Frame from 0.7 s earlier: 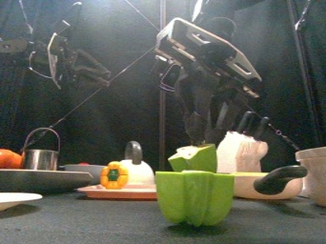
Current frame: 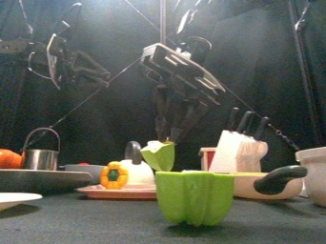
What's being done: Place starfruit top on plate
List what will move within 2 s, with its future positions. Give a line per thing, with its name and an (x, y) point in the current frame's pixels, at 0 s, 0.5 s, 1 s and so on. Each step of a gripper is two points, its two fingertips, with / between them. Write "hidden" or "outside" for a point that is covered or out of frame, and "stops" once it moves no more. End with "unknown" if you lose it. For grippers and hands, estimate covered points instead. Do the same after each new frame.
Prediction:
green starfruit top: (159, 155) (151, 156) (152, 164) (153, 172) (154, 178)
robot's right gripper: (159, 135)/(180, 143) (148, 133)/(177, 143) (147, 137)/(177, 146) (162, 165)/(191, 164) (169, 171)/(198, 167)

